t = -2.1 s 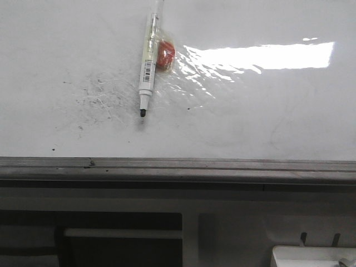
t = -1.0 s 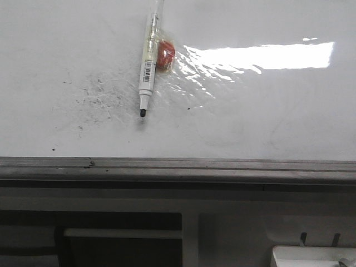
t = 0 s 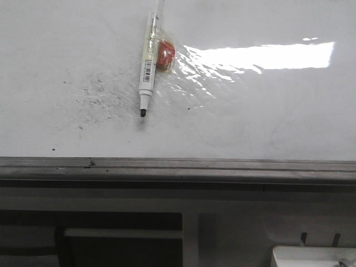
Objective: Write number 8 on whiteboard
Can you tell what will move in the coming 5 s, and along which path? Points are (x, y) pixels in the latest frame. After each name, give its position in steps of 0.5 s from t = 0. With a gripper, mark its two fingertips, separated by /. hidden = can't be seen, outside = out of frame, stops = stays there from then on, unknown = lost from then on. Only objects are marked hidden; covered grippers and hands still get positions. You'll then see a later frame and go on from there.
white marker with red magnet: (153, 52) (153, 52) (153, 52) (153, 52) (154, 52) (161, 53) (167, 53) (161, 27) (156, 1) (179, 2) (242, 0)
left gripper: outside outside outside outside (64, 67)/(33, 89) (120, 56)/(102, 97) (177, 46)/(170, 104) (151, 62)/(140, 112) (124, 77)/(108, 121) (126, 83)/(113, 127) (118, 38)/(103, 76)

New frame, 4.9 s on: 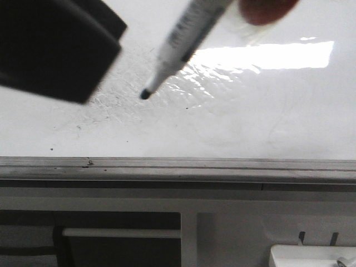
white marker with red magnet: (218, 0) (339, 0) (310, 0) (304, 6) (301, 23) (324, 38) (324, 33) (305, 15) (287, 6) (275, 36) (268, 58)
left gripper: (118, 38)/(103, 76) outside outside outside outside outside outside outside outside outside (147, 103)/(136, 160)
right gripper: outside outside outside (293, 2)/(330, 17) (288, 16)/(335, 26) (313, 26)/(349, 34) outside outside outside outside (244, 26)/(258, 41)

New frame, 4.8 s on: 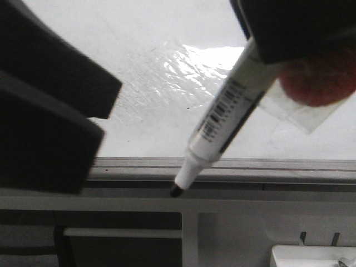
white marker with red magnet: (268, 55) (269, 63) (253, 68) (174, 63) (153, 60) (149, 60) (162, 67) (161, 72) stops
left gripper: (115, 100)/(92, 161) (196, 108)/(203, 159) (246, 114)/(275, 154) (169, 114)/(191, 142) (150, 84)/(167, 118) (154, 56)/(161, 97) (189, 56)/(173, 96) (197, 46)/(185, 92) (138, 16)/(85, 40) outside outside
right gripper: (243, 23)/(257, 39) (245, 30)/(259, 44) (247, 34)/(261, 49) outside outside outside outside outside outside outside outside

